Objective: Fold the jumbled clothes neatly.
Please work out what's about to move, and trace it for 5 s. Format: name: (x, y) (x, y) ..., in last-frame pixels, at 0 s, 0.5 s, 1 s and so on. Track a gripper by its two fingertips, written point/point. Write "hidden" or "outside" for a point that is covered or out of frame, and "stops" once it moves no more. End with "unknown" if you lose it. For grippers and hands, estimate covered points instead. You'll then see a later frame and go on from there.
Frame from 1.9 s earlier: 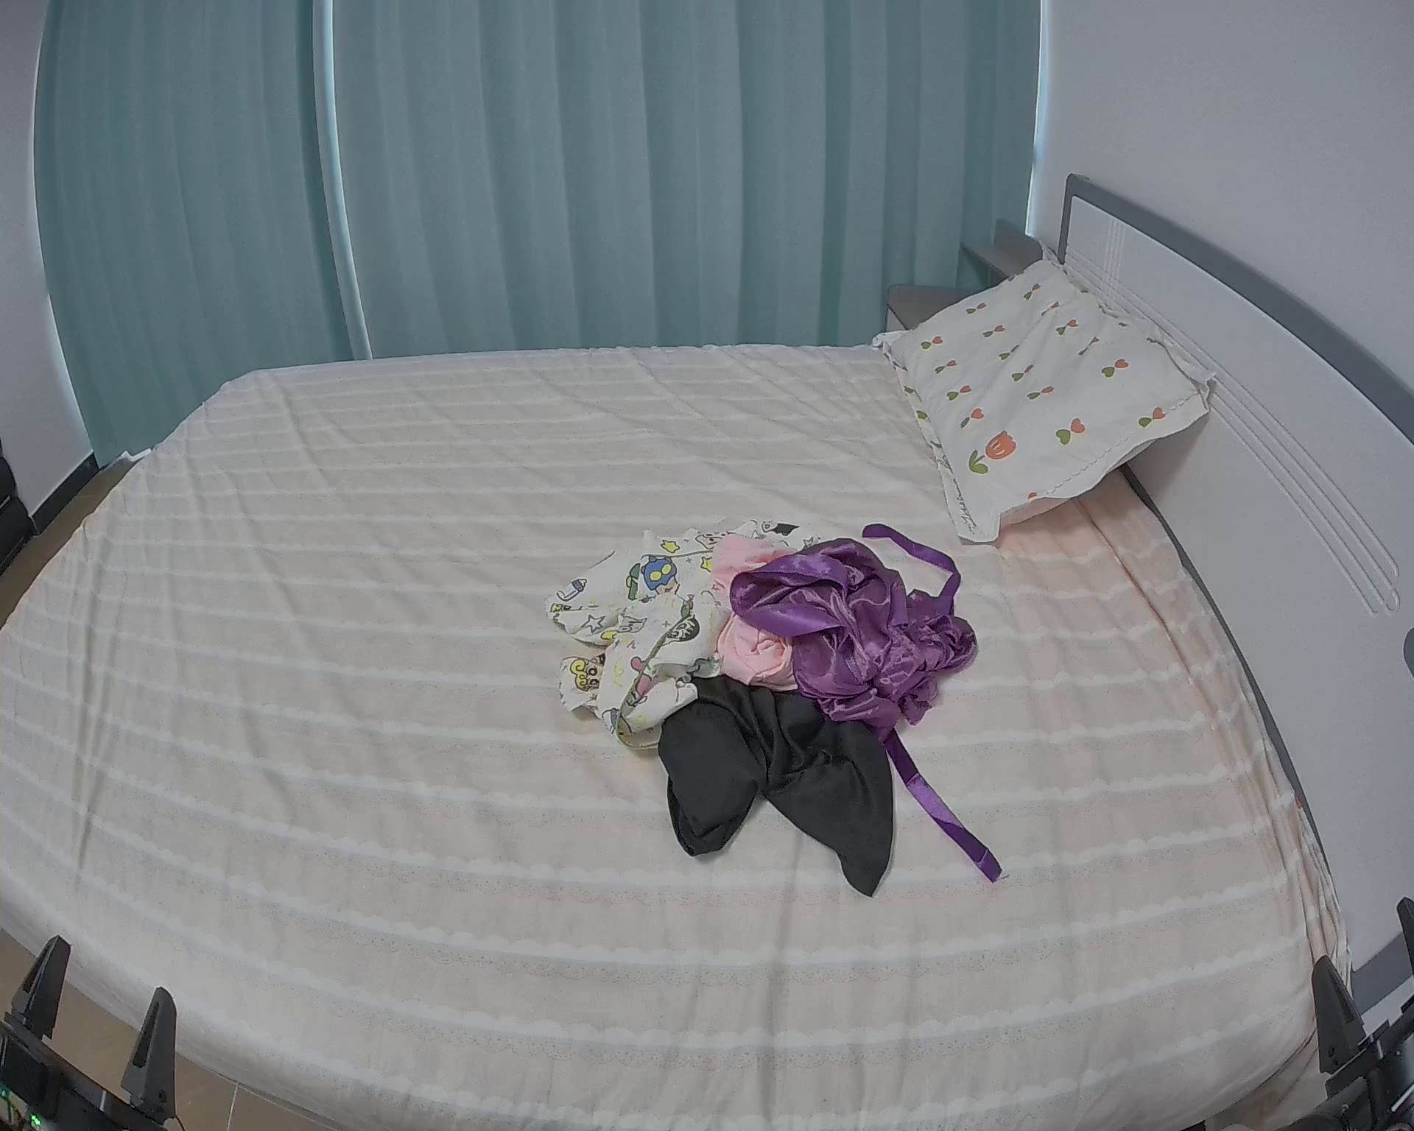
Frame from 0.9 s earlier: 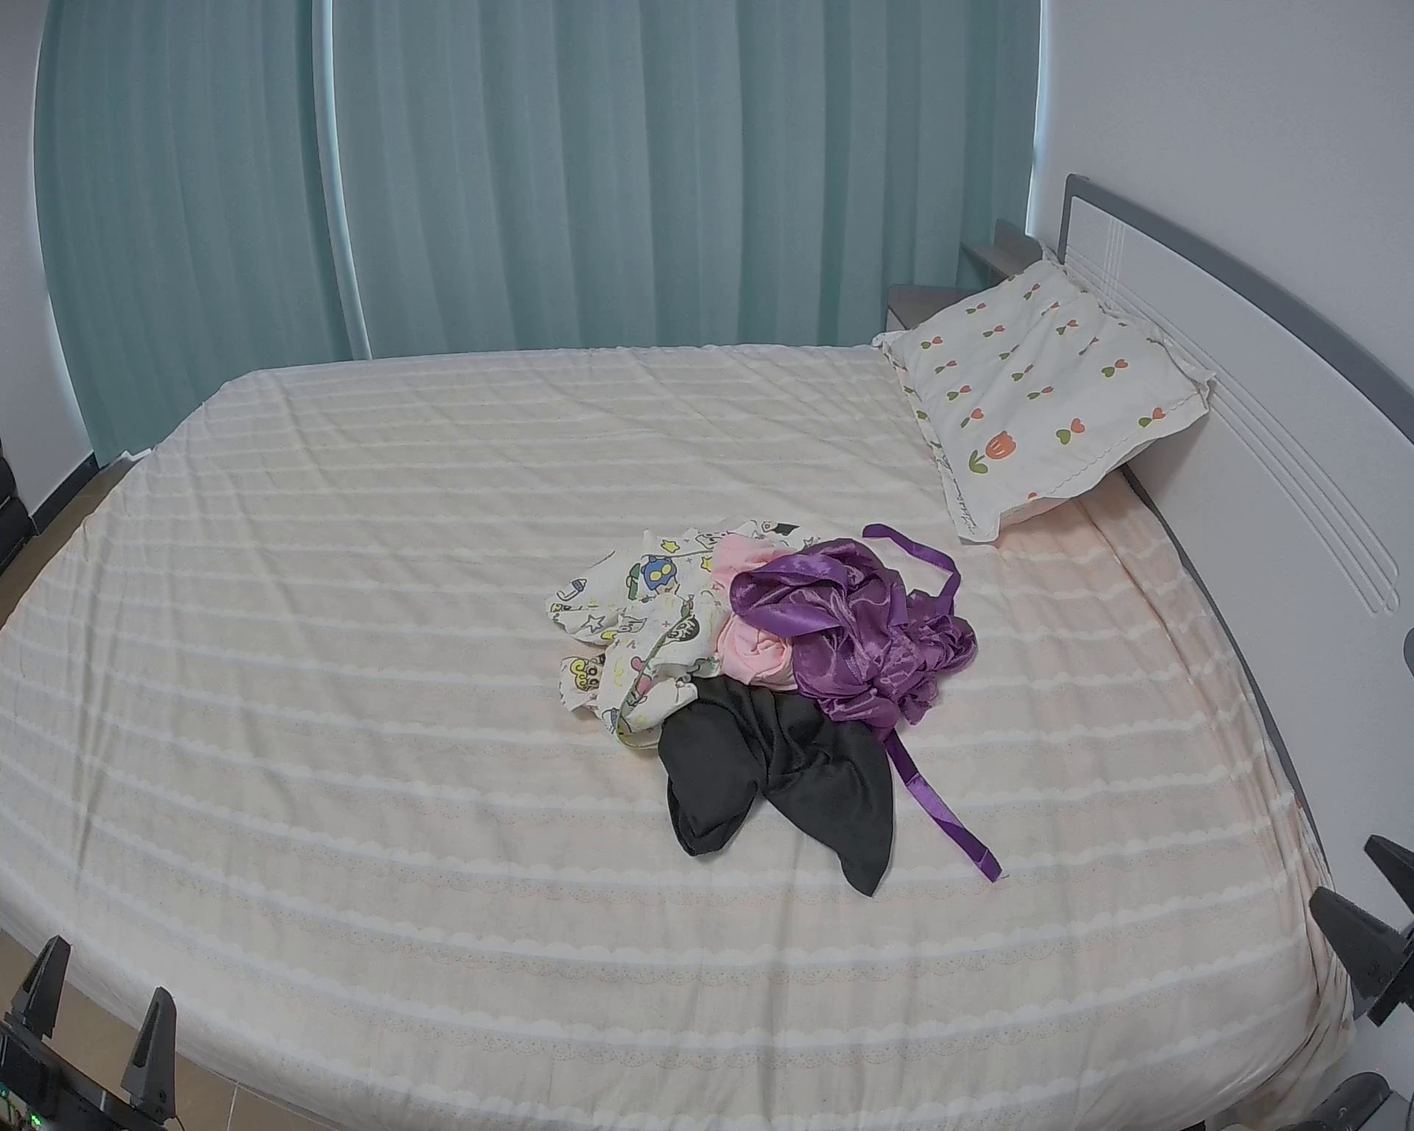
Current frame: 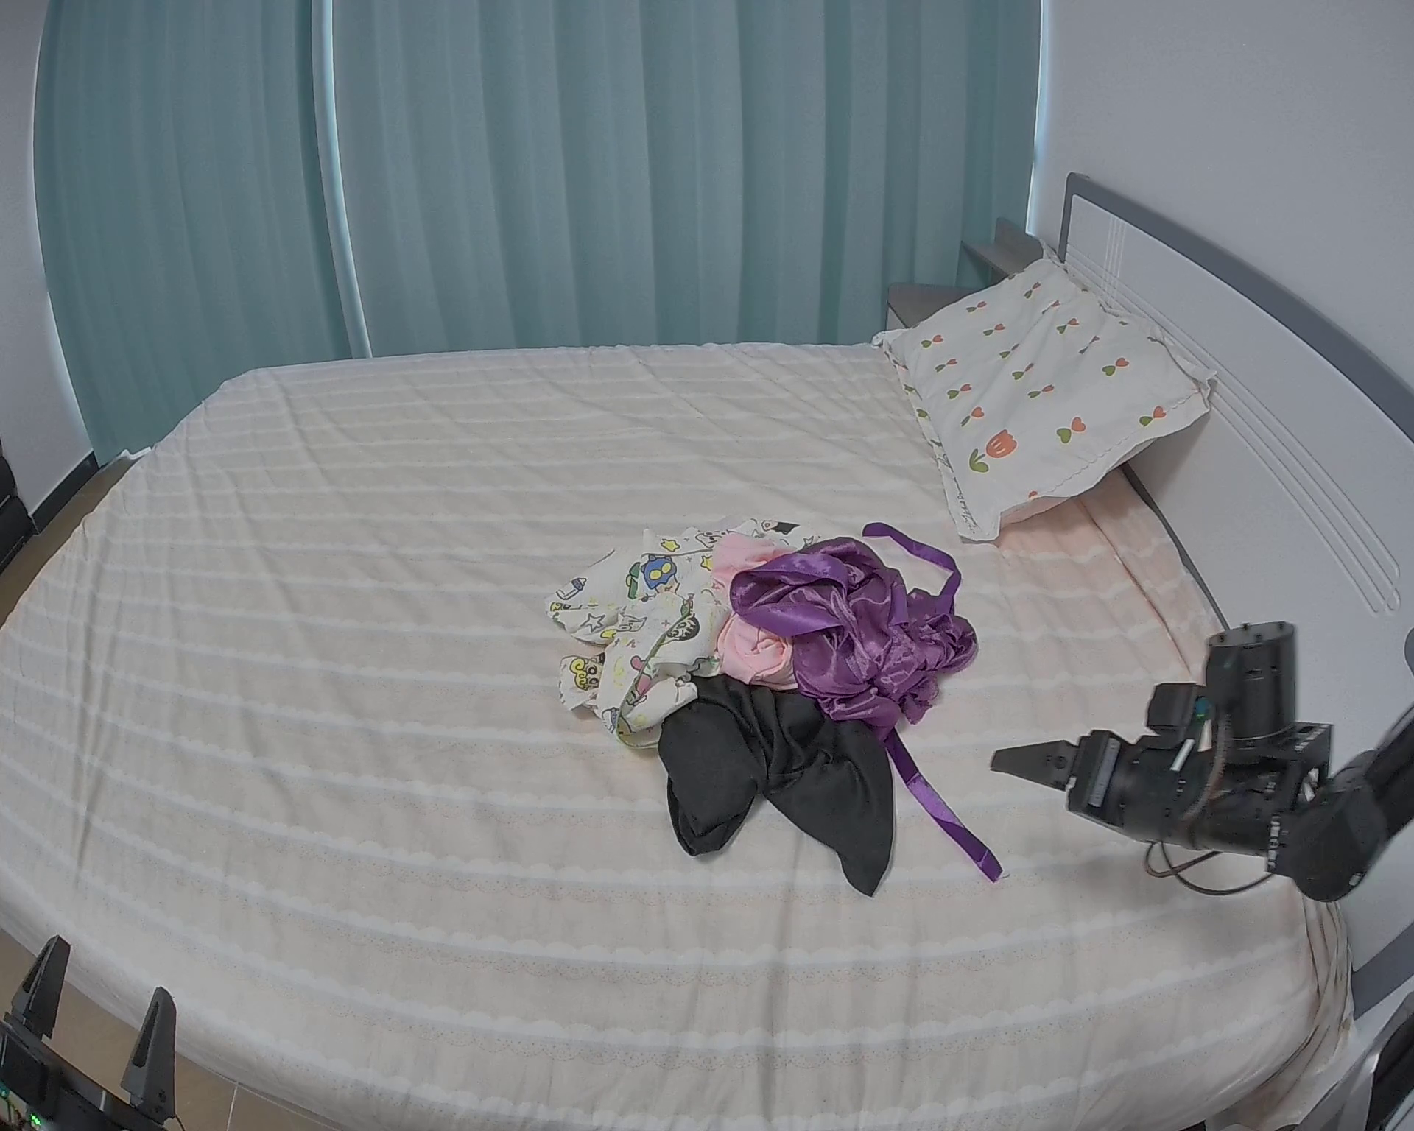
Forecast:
robot's left gripper: (63, 941)/(162, 990) (64, 941)/(162, 991) (69, 942)/(169, 997) (71, 943)/(170, 998) (57, 891)/(139, 958) (173, 838)/(263, 887) (380, 841)/(481, 835) (559, 832)/(658, 797) (640, 811)/(733, 778) (681, 808)/(733, 793) (687, 790)/(695, 786)
robot's right gripper: (999, 756)/(1072, 792) (865, 764)/(941, 805) (816, 782)/(896, 816) (829, 812)/(843, 818) (846, 807)/(852, 810) (853, 795)/(859, 798) (872, 793)/(877, 796) (893, 816)/(898, 818) (891, 822)/(897, 824) (887, 818)/(892, 820) (877, 784)/(882, 787)

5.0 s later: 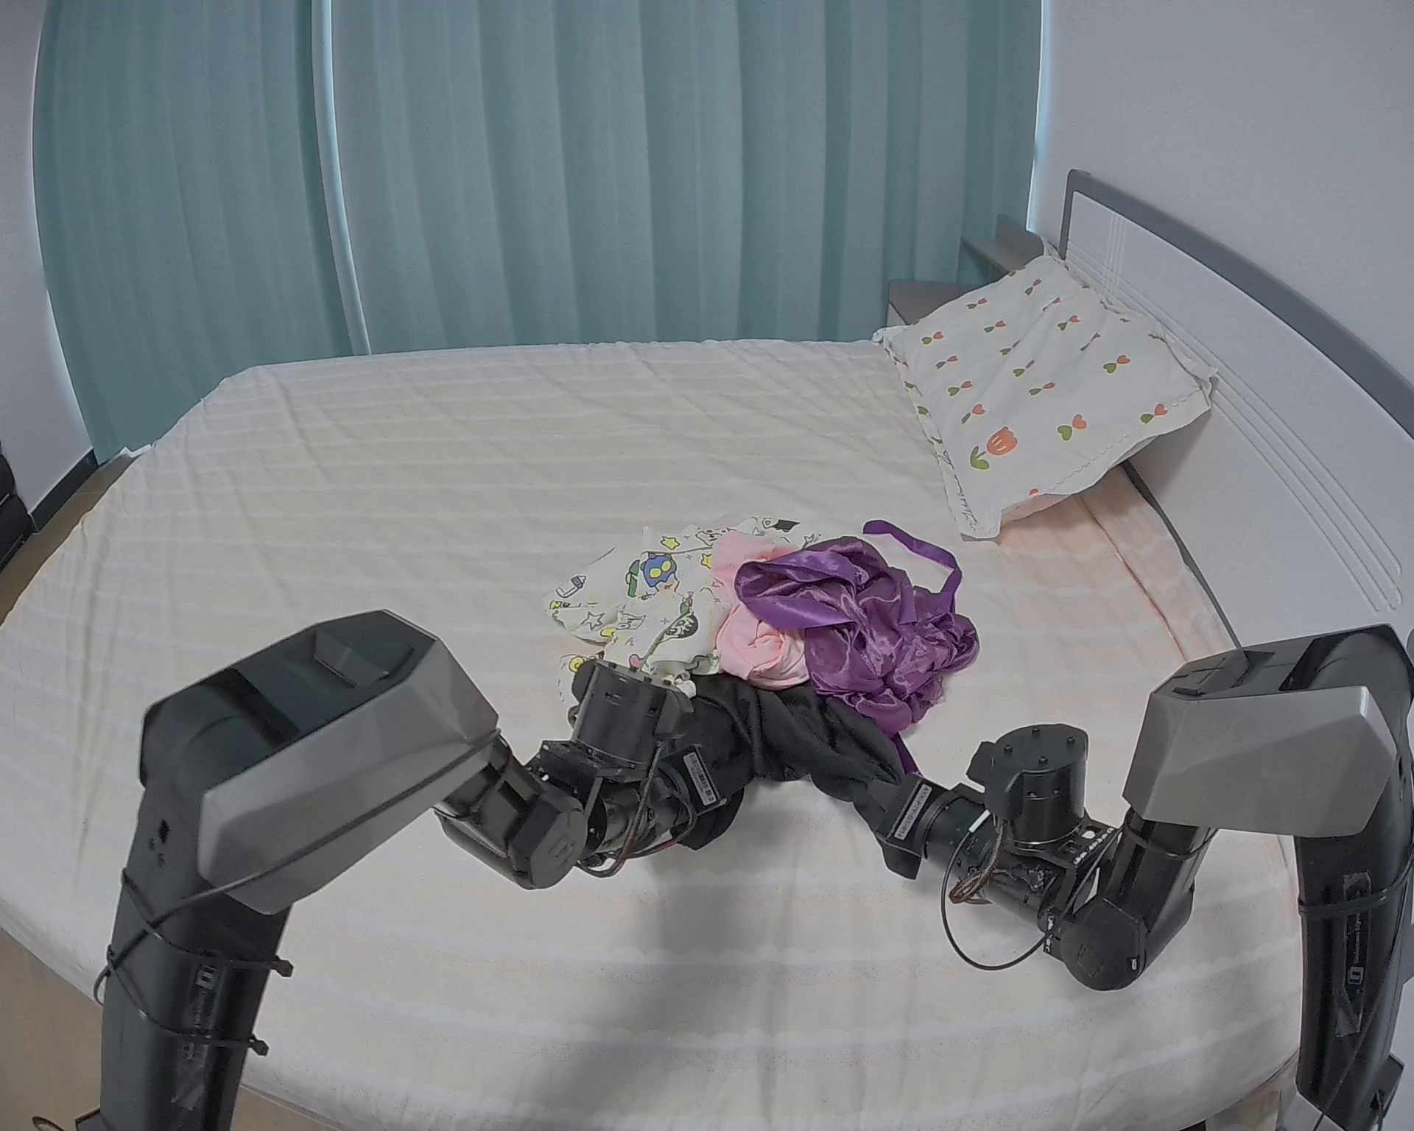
black T-shirt: (784, 760) (774, 706) (764, 652) (781, 679) (787, 700) (776, 708) (779, 716) (783, 720) (782, 730) (780, 742) (777, 752)
robot's left gripper: (687, 790)/(695, 786) (613, 602)/(621, 597) (509, 593)/(517, 586) (531, 648)/(539, 642) (523, 690)/(531, 684) (500, 718)/(508, 712) (465, 692)/(473, 686) (456, 684)/(464, 678) (447, 686)/(454, 679) (441, 706)/(448, 699) (444, 733)/(451, 727)
robot's right gripper: (877, 784)/(882, 787) (947, 570)/(951, 574) (1014, 501)/(1018, 506) (1061, 549)/(1064, 553) (1063, 570)/(1066, 573) (1045, 579)/(1049, 582) (1040, 579)/(1044, 583) (1036, 570)/(1040, 574) (1020, 549)/(1024, 553) (1017, 558)/(1021, 562) (1023, 593)/(1027, 597)

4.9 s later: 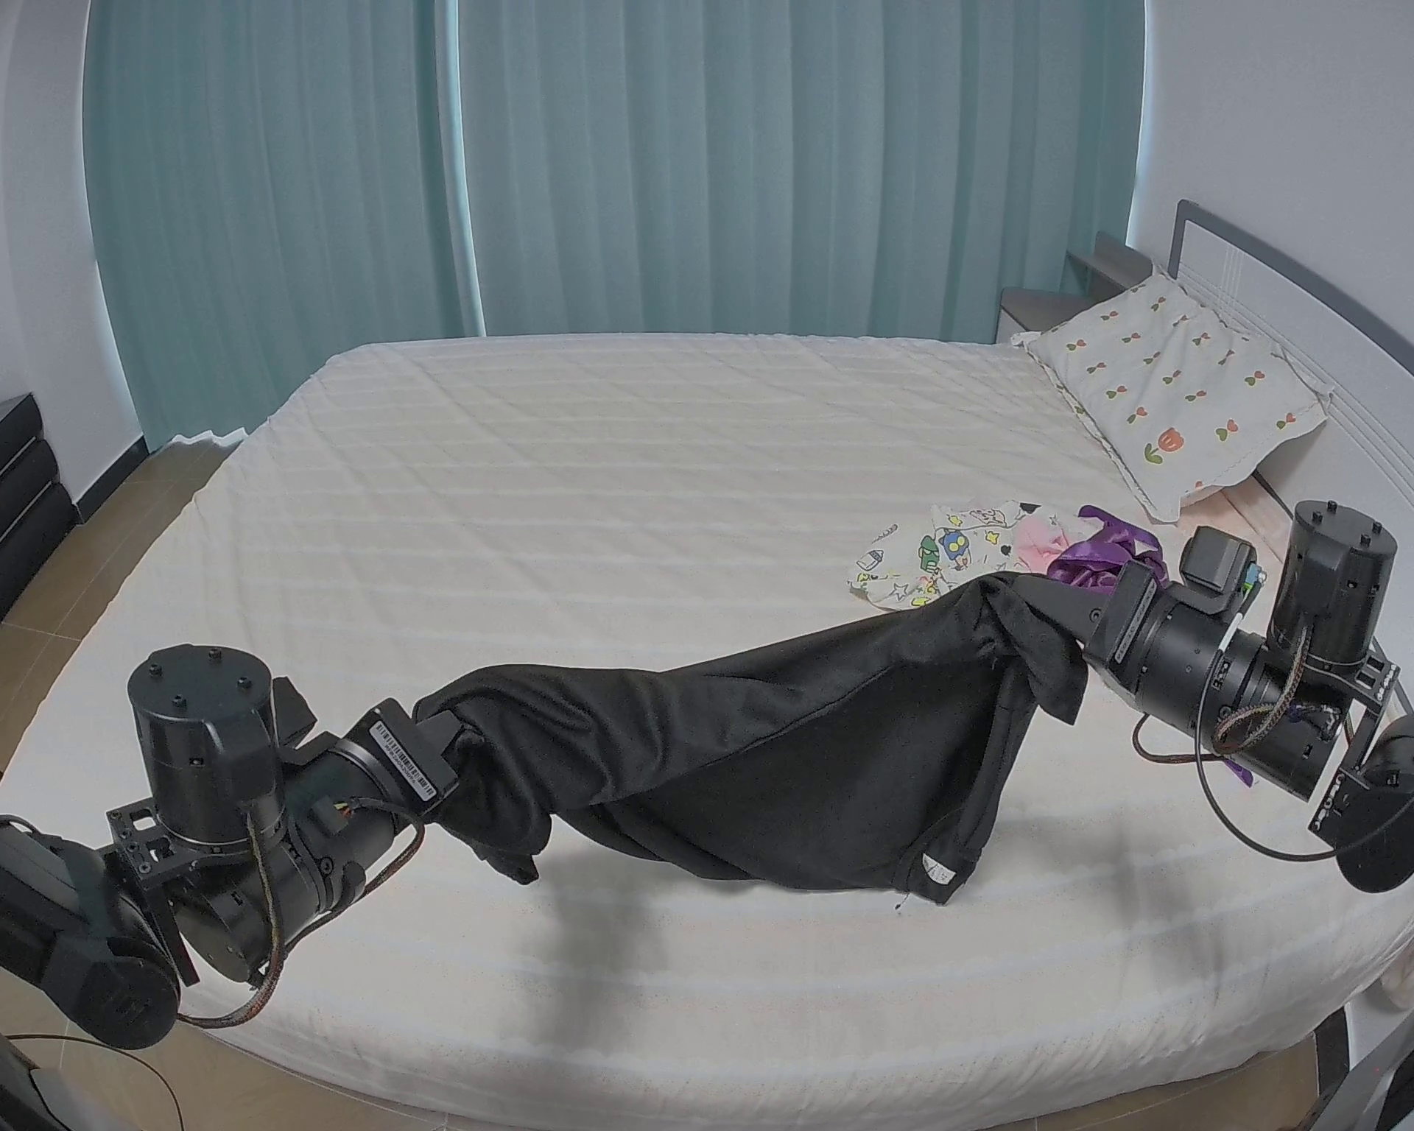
black T-shirt: (778, 751) (773, 756) (851, 720) (844, 725) (810, 749) (776, 773) (765, 810) (762, 835) (758, 838) (751, 833) (744, 827)
robot's left gripper: (443, 729)/(450, 723) (442, 763)/(448, 757) (390, 744)/(395, 737) (407, 733)/(413, 726) (429, 683)/(435, 676) (465, 702)/(470, 695) (440, 719)/(499, 647) (408, 744)/(469, 675) (485, 783)/(559, 721) (489, 767)/(539, 730) (477, 655)/(481, 651)
robot's right gripper: (1021, 584)/(1024, 588) (1060, 612)/(1063, 617) (1230, 472)/(1228, 479) (1105, 364)/(1105, 373) (951, 399)/(953, 405) (919, 449)/(922, 454) (879, 471)/(925, 533) (908, 577)/(970, 632) (949, 645)/(1015, 694) (974, 674)/(1040, 725) (980, 668)/(1042, 723)

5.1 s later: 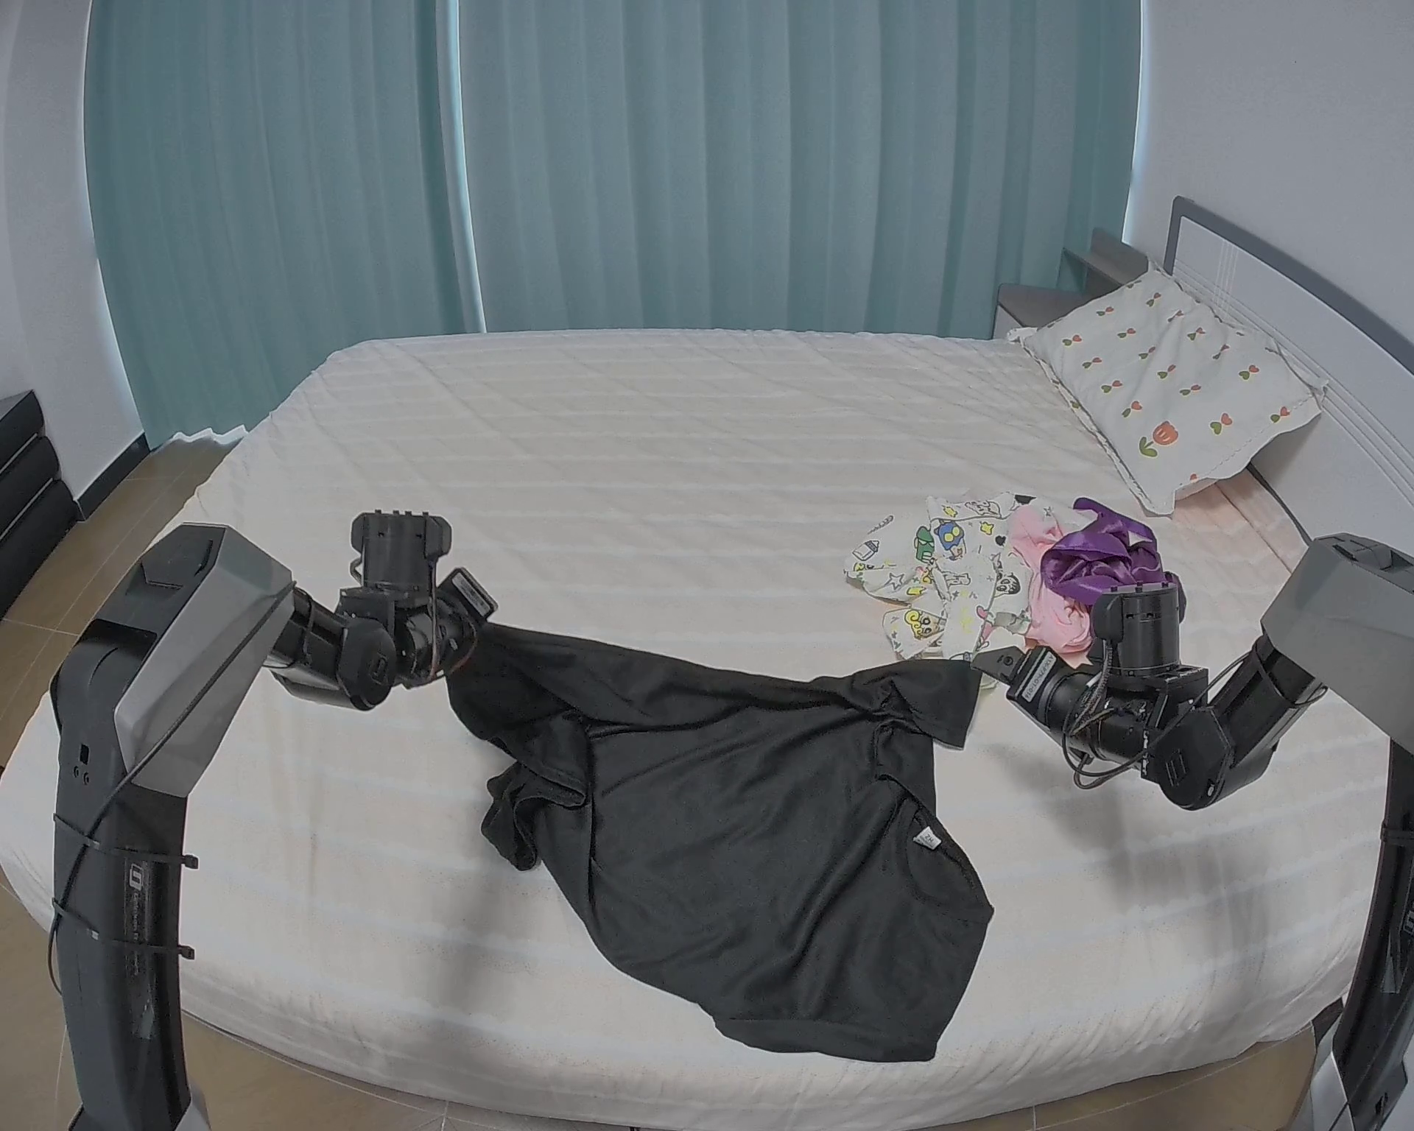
black T-shirt: (742, 826) (739, 824) (736, 822) (736, 822) (736, 822) (736, 822) (730, 824) (715, 830) (702, 837) (700, 844) (698, 853)
robot's left gripper: (464, 620)/(468, 617) (416, 579)/(458, 531) (425, 674)/(482, 614) (464, 813)/(546, 773) (465, 838)/(556, 815) (479, 830)/(540, 816) (471, 857)/(477, 856) (376, 916)/(383, 916) (333, 946)/(339, 946) (322, 956)/(328, 956) (316, 981)/(322, 981)
robot's right gripper: (979, 662)/(1042, 717) (968, 652)/(1029, 709) (959, 660)/(1021, 717) (959, 665)/(1022, 723) (958, 668)/(1023, 726) (953, 670)/(1018, 727) (957, 695)/(1022, 751) (958, 777)/(1030, 817) (943, 883)/(1022, 904) (956, 919)/(968, 921) (1032, 897)/(1037, 897)

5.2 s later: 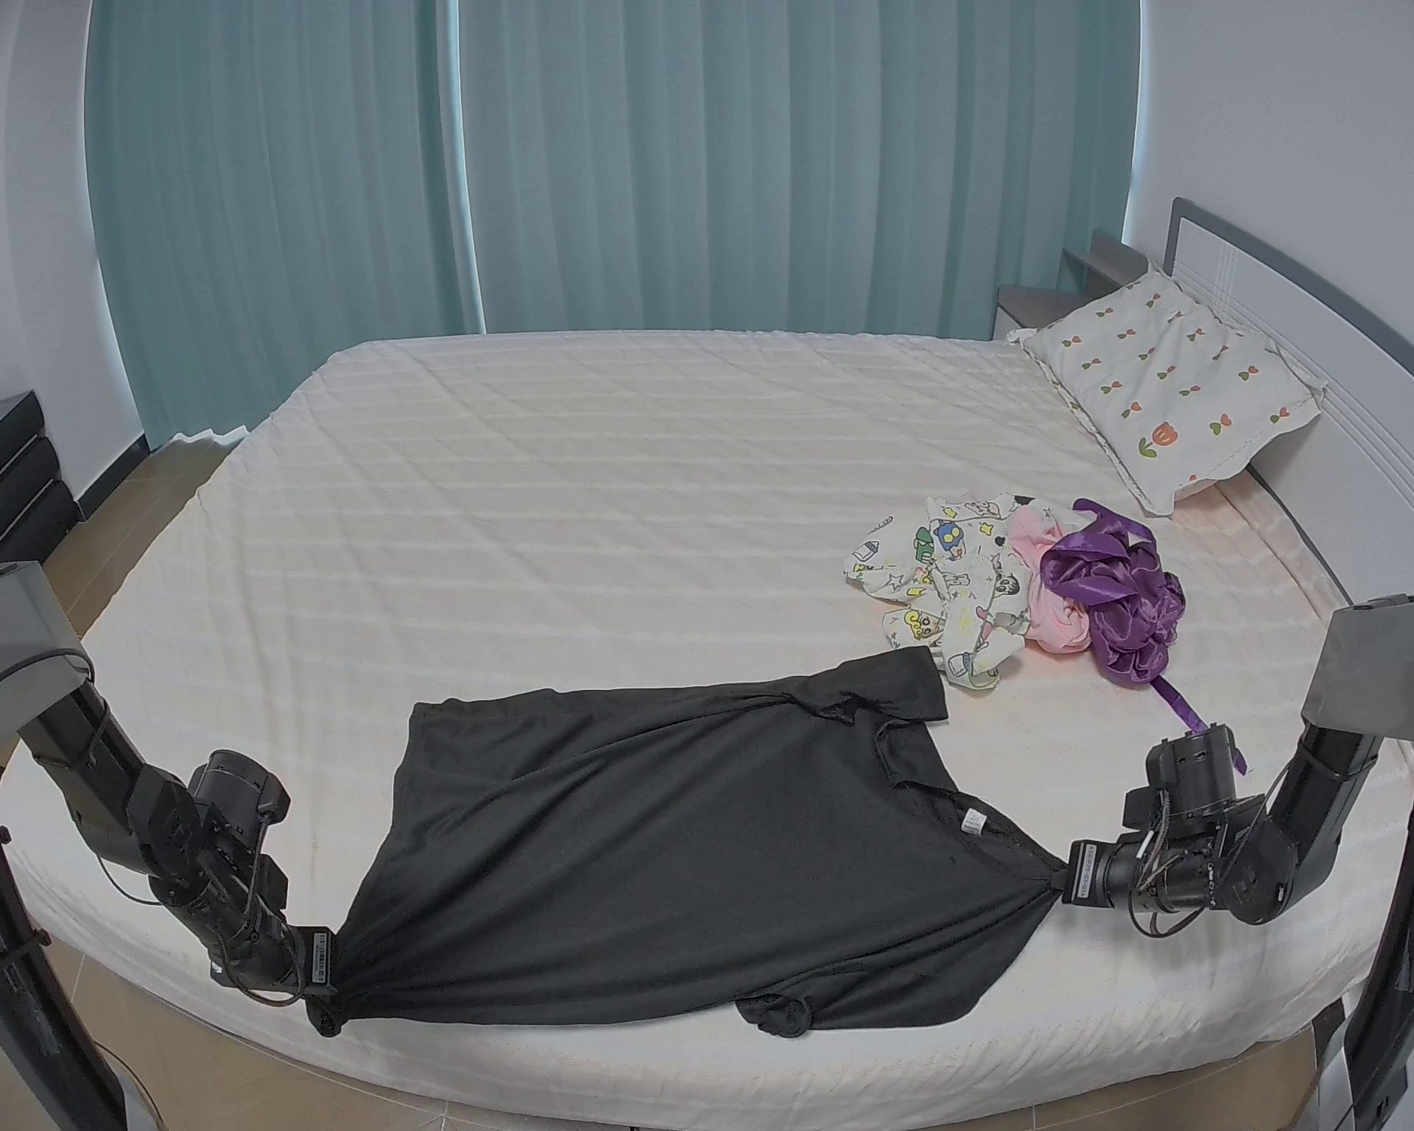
black T-shirt: (698, 857) (692, 862) (683, 866) (690, 894) (716, 901) (719, 904) (721, 907) (702, 891) stops
robot's left gripper: (316, 997)/(322, 997) (275, 994)/(368, 1000) (299, 866)/(382, 827) (314, 873)/(394, 829) (315, 884)/(395, 840) (378, 798)/(448, 740) (437, 766)/(486, 730) (426, 651)/(429, 648) (405, 643)/(411, 637) (374, 713)/(426, 649) (384, 793)/(437, 719)
robot's right gripper: (1056, 879)/(1061, 879) (1023, 885)/(1068, 890) (1002, 804)/(1076, 832) (1002, 791)/(1075, 822) (1002, 791)/(1075, 822) (1001, 790)/(1074, 821) (994, 791)/(1066, 824) (990, 772)/(1060, 810) (950, 687)/(1008, 746) (869, 687)/(933, 743) (831, 707)/(899, 759)

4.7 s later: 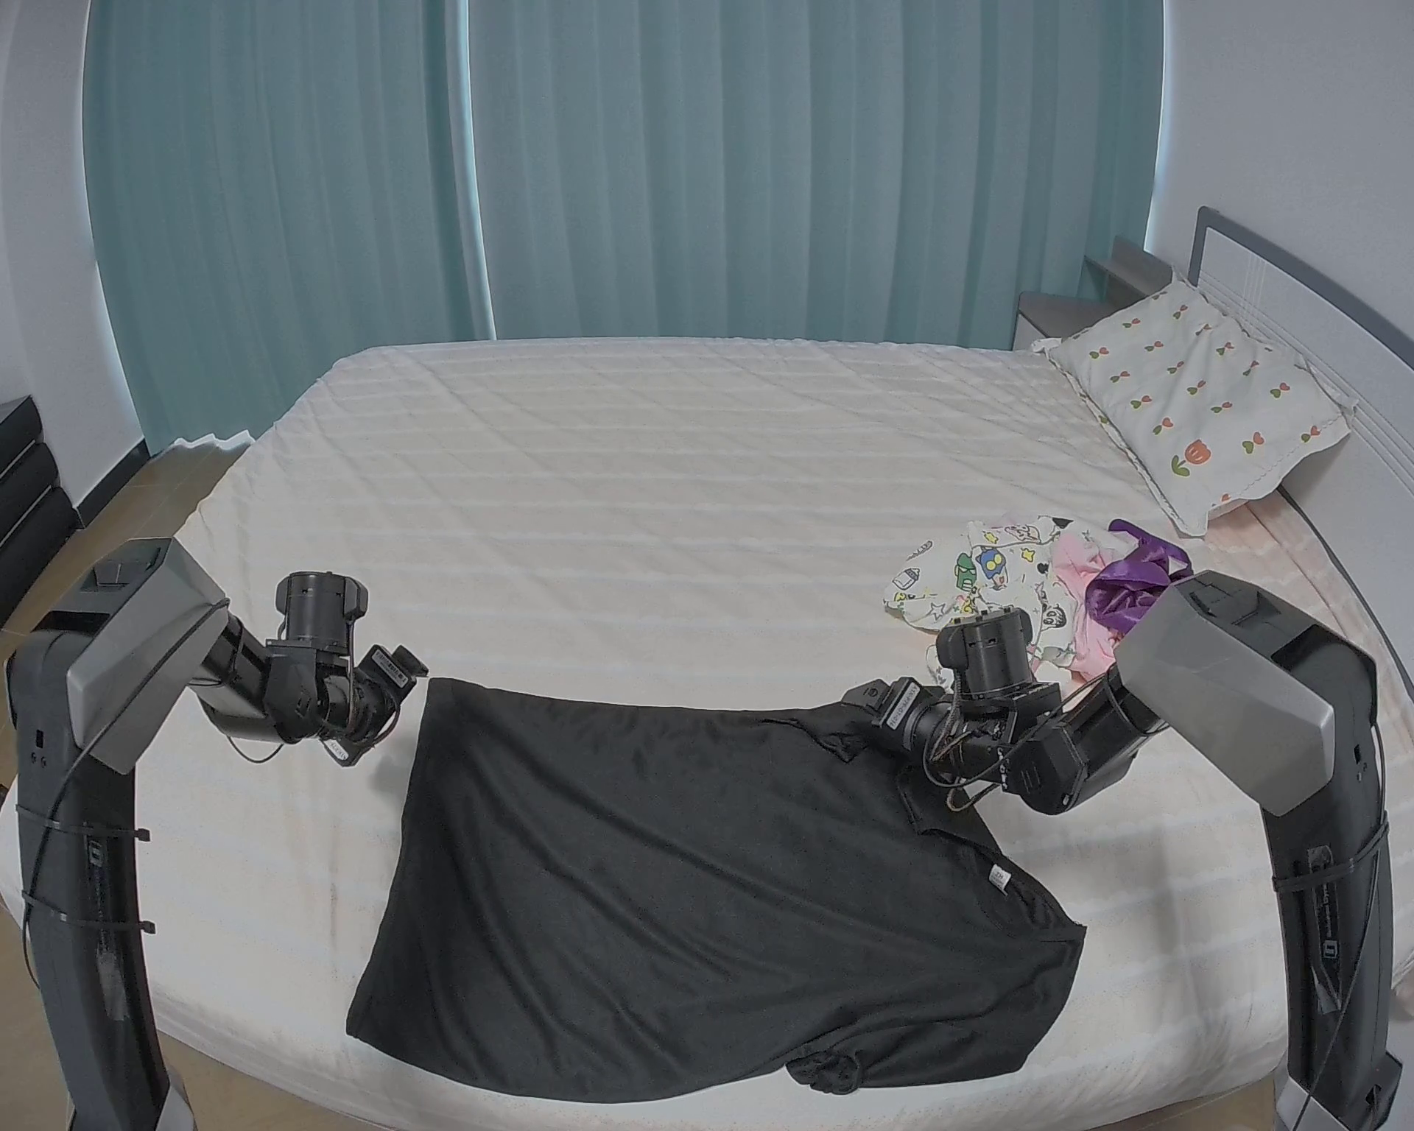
black T-shirt: (692, 888) (692, 888) (695, 883) (698, 879) (698, 879) (698, 879) (698, 879) (698, 879) (701, 878) (705, 877) (703, 851)
robot's left gripper: (371, 742)/(424, 674) (405, 812)/(456, 733) (420, 813)/(469, 731) (421, 822)/(469, 740) (420, 830)/(469, 748) (421, 836)/(470, 755) (420, 845)/(470, 765) (420, 847)/(470, 767) (420, 847)/(470, 767) (419, 848)/(469, 767) (420, 875)/(475, 794)
robot's right gripper: (851, 697)/(917, 751) (819, 678)/(885, 729) (846, 560)/(905, 608) (864, 601)/(928, 643) (834, 644)/(901, 683) (878, 711)/(951, 744) (875, 767)/(955, 792) (838, 808)/(921, 829) (916, 741)/(993, 772) (972, 711)/(1044, 750) (1011, 761)/(1078, 805)

